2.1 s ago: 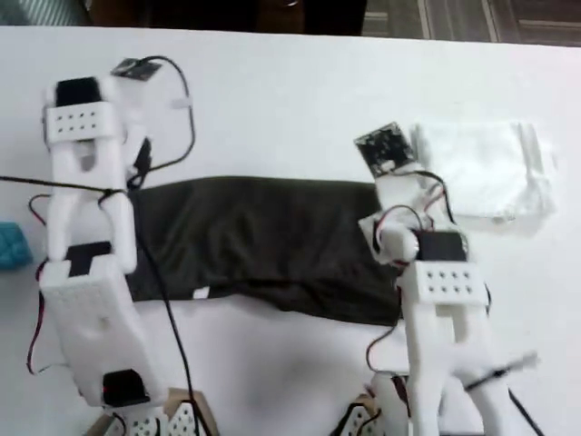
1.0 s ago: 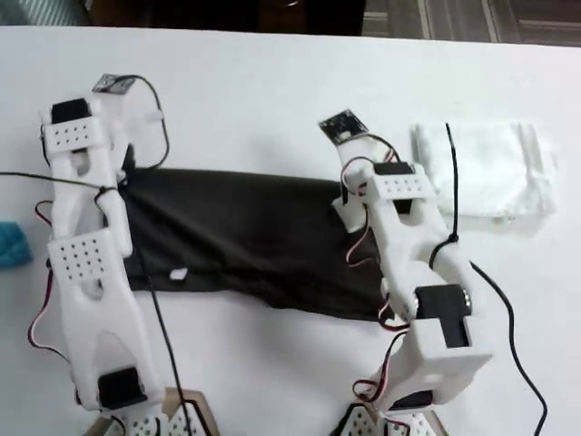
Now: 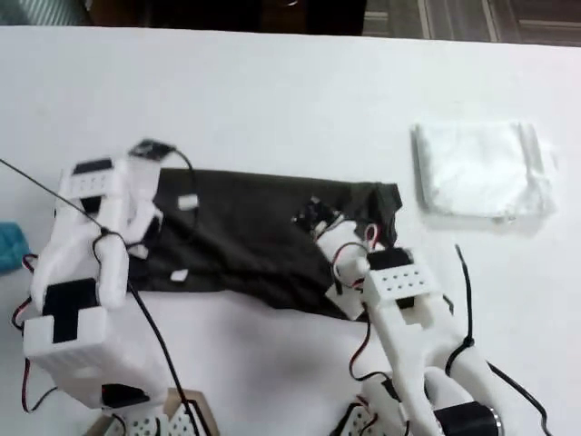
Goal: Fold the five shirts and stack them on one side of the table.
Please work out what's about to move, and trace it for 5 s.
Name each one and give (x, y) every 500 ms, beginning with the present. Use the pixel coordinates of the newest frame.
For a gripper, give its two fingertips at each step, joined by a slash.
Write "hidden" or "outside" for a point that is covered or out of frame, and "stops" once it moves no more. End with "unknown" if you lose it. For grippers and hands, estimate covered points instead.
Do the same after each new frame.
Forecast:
left gripper: (141, 254)/(126, 249) (132, 265)/(118, 258) stops
right gripper: (348, 299)/(360, 290) (336, 302)/(348, 292) (317, 309)/(329, 297) (308, 318)/(318, 305) (307, 316)/(314, 306) (311, 317)/(316, 309) (314, 314)/(321, 306) (322, 295)/(334, 284) (321, 297)/(332, 287) (313, 308)/(321, 300) (311, 278)/(318, 272)

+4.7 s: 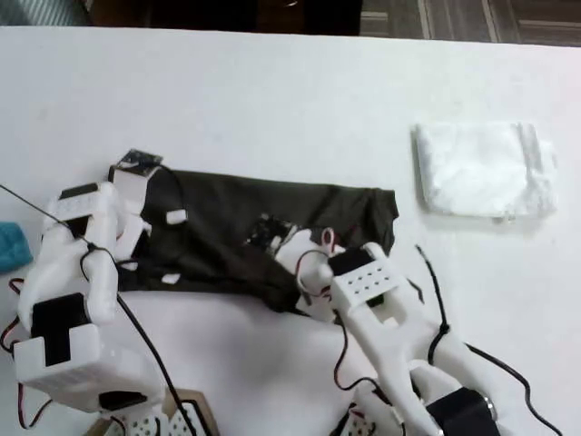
black shirt: (254, 243) (254, 243) (254, 243) (254, 243) (254, 243) (254, 243) (253, 239) (248, 229) stops
right gripper: (318, 303)/(324, 297) (307, 261)/(313, 256) (305, 219)/(312, 214) (313, 200)/(323, 194) (311, 237)/(326, 229) (311, 302)/(325, 292) (320, 303)/(330, 296) (323, 257)/(330, 252) (330, 219)/(338, 214) (342, 209)/(351, 204) (334, 258)/(347, 251)

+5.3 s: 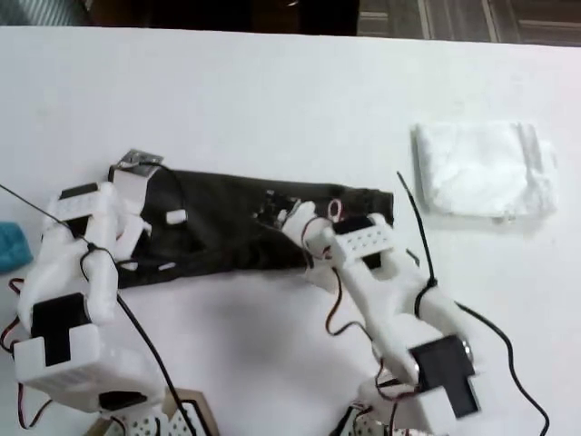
right gripper: (327, 276)/(339, 268) (328, 203)/(335, 198) (330, 224)/(342, 217) (333, 249)/(346, 241) (325, 228)/(334, 221) (313, 181)/(320, 175) (345, 204)/(356, 199) (340, 226)/(351, 220) (315, 198)/(325, 192) (316, 212)/(330, 204) (311, 218)/(325, 210)

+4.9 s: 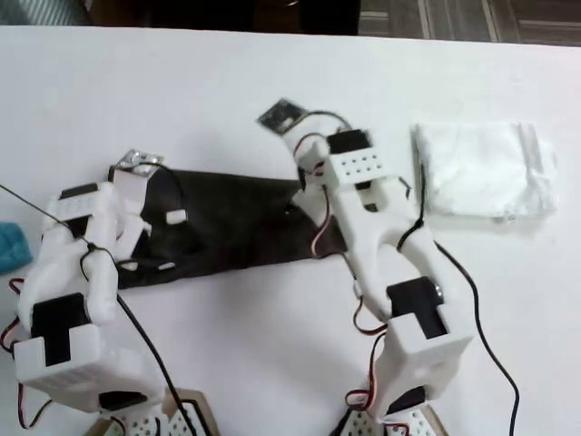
right gripper: (315, 218)/(330, 210) (296, 220)/(308, 211) (285, 177)/(293, 172) (338, 187)/(348, 183) (329, 197)/(340, 192) (313, 199)/(324, 193) (297, 201)/(308, 194) (297, 204)/(309, 198) (323, 211)/(333, 206) (349, 218)/(358, 213) (361, 249)/(370, 244)

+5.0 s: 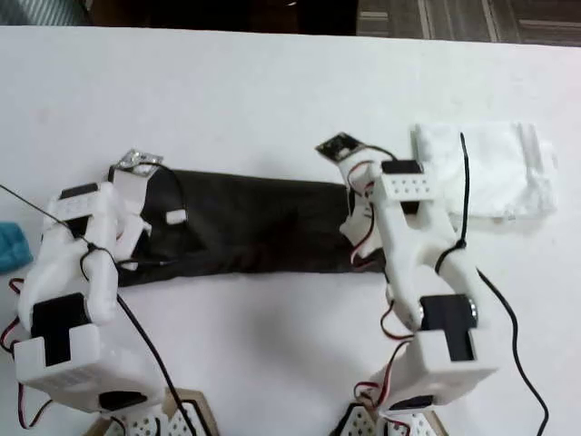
left gripper: (132, 265)/(118, 258) (132, 265)/(118, 258) (132, 265)/(118, 258) (132, 265)/(118, 258) (132, 265)/(118, 258) (132, 265)/(118, 258) (132, 265)/(118, 258) (132, 265)/(118, 258) (130, 263)/(117, 256) (122, 251)/(111, 247) (115, 239)/(104, 237)
right gripper: (361, 249)/(370, 244) (361, 244)/(373, 239) (301, 257)/(311, 249) (300, 267)/(310, 259) (300, 253)/(310, 245) (300, 238)/(310, 231) (319, 229)/(330, 223) (388, 276)/(400, 273) (388, 290)/(399, 287) stops

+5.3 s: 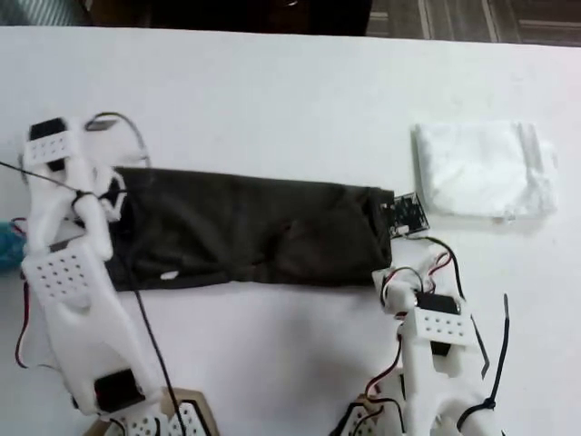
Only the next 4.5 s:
black shirt: (247, 231) (221, 233) (192, 233) (228, 233) (252, 232) (257, 231) stops
left gripper: (110, 232)/(101, 232) (80, 233)/(72, 233) (53, 213)/(45, 214) (174, 209)/(166, 208) (261, 207)/(254, 203) (289, 210)/(279, 203) (294, 211)/(280, 200) (235, 201)/(217, 192) (134, 221)/(114, 217) (77, 295)/(58, 295)

